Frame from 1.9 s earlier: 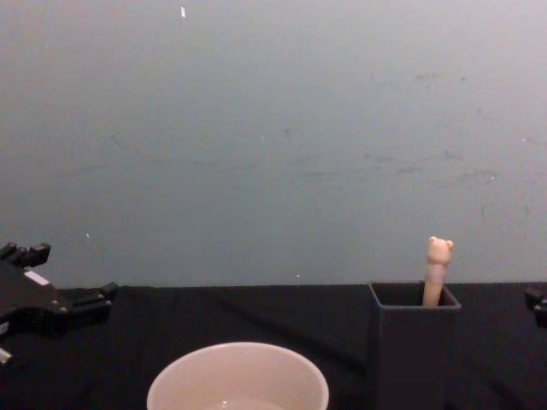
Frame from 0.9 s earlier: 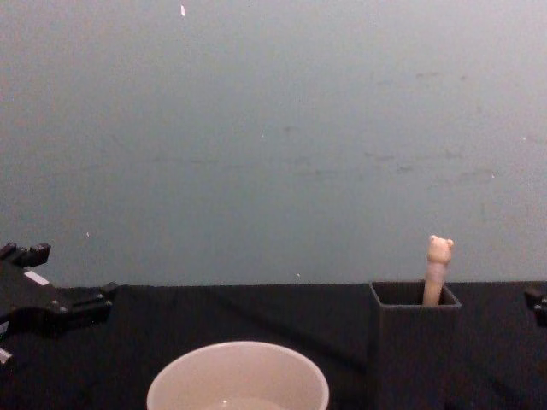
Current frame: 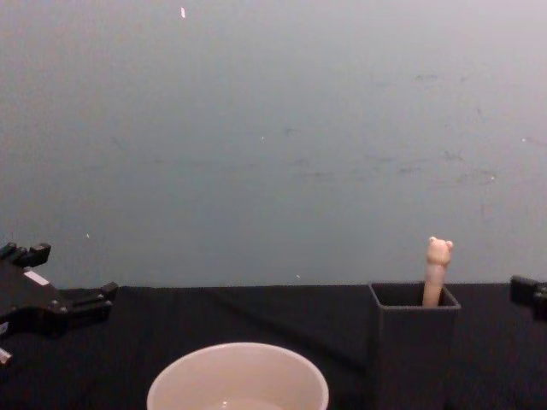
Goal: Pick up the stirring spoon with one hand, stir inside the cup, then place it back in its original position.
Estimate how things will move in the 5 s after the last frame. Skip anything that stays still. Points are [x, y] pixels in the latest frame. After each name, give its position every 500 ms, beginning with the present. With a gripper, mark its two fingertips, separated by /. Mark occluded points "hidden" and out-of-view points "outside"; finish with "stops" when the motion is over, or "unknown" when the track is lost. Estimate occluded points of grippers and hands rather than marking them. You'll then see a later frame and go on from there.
metal spoon with bear-shaped handle: [428, 318] [428, 318] [428, 318] [428, 318] [428, 318] [428, 318] [429, 318] [433, 317] [436, 308] [435, 287] [434, 266]
robot's right gripper: [515, 289]/outside [460, 287]/[511, 261] [427, 273]/[477, 252] [414, 269]/[463, 249] [411, 267]/[460, 248] [411, 267]/[460, 247] [417, 263]/[452, 249] [431, 259]/[444, 254] [432, 258]/[443, 254] [429, 251]/[440, 247] [437, 205]/[448, 204]

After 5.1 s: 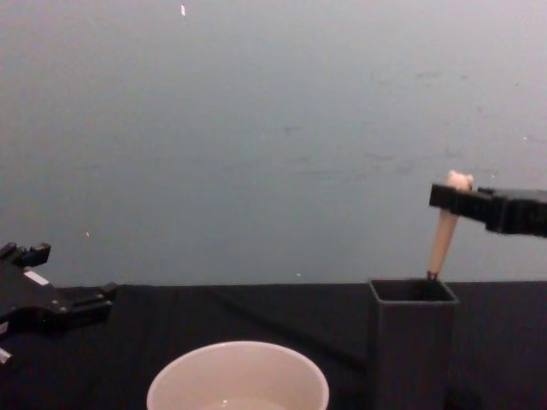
metal spoon with bear-shaped handle: [434, 262] [438, 214] [430, 176] [390, 178] [339, 223] [304, 282] [283, 321] [268, 348] [239, 366] [231, 352] [252, 330]
robot's right gripper: [439, 195]/[450, 194] [453, 137]/[464, 138] [457, 89]/[468, 92] [402, 98]/[413, 101] [335, 147]/[346, 148] [298, 198]/[310, 195] [281, 245]/[292, 240] [259, 276]/[271, 270] [219, 303]/[232, 294] [205, 284]/[219, 277] [236, 256]/[248, 250]

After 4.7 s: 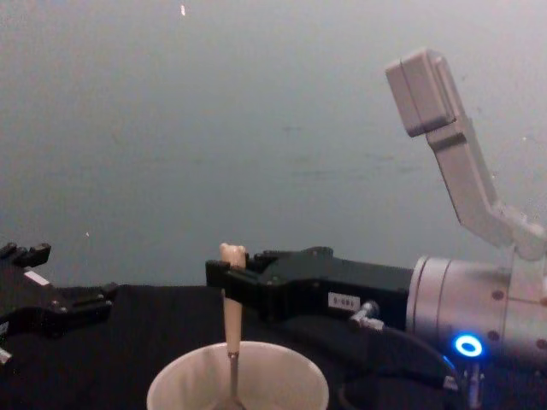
metal spoon with bear-shaped handle: [232, 340] [266, 324] [285, 343] [274, 362] [239, 361] [231, 345] [261, 336] [290, 327] [273, 345] [257, 363] [253, 346]
robot's right gripper: [216, 270]/[229, 264] [254, 252]/[266, 247] [286, 266]/[298, 259] [269, 290]/[280, 282] [227, 291]/[240, 282] [219, 268]/[232, 261] [249, 247]/[261, 242] [283, 255]/[294, 249] [285, 276]/[297, 270] [249, 291]/[261, 283] [217, 273]/[230, 265]

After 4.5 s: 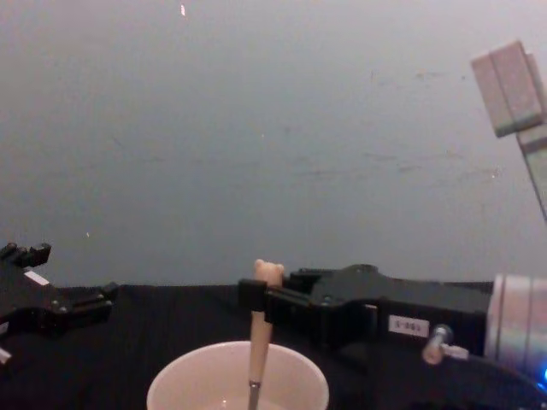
metal spoon with bear-shaped handle: [257, 363] [253, 346] [250, 328] [279, 332] [294, 338] [272, 357] [234, 359] [226, 345] [244, 337] [266, 341] [269, 332]
robot's right gripper: [249, 291]/[261, 283] [217, 273]/[230, 265] [239, 257]/[252, 250] [276, 253]/[287, 247] [286, 262]/[297, 256] [269, 285]/[281, 277] [222, 286]/[234, 278] [214, 273]/[227, 267] [238, 266]/[251, 260] [264, 273]/[276, 267] [268, 257]/[280, 251]

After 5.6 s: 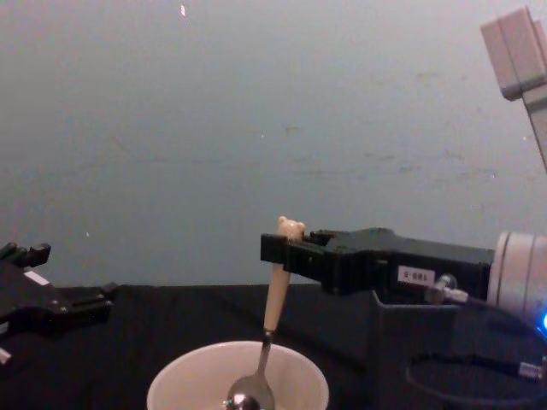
metal spoon with bear-shaped handle: [270, 324] [293, 285] [321, 254] [355, 228] [389, 199] [421, 187] [438, 191] [437, 226] [428, 272] [420, 299] [418, 311]
robot's right gripper: [270, 246]/[282, 241] [292, 204]/[304, 202] [329, 174]/[341, 174] [366, 154]/[378, 155] [407, 121]/[419, 124] [442, 112]/[453, 115] [458, 118]/[470, 121] [455, 151]/[467, 152] [433, 209]/[445, 210] [422, 241]/[434, 241] [418, 253]/[430, 252]

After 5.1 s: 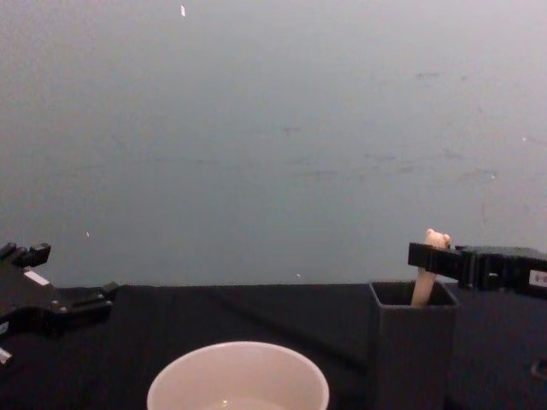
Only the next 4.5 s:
metal spoon with bear-shaped handle: [417, 313] [421, 316] [422, 317] [425, 317] stops
robot's right gripper: [418, 254]/[430, 253] [422, 260]/[434, 258] [423, 261]/[436, 259] [423, 260]/[436, 259] [408, 261]/[445, 257] [402, 260]/[457, 255] [457, 156]/[524, 160] [498, 245]/outside [497, 270]/outside [497, 270]/outside

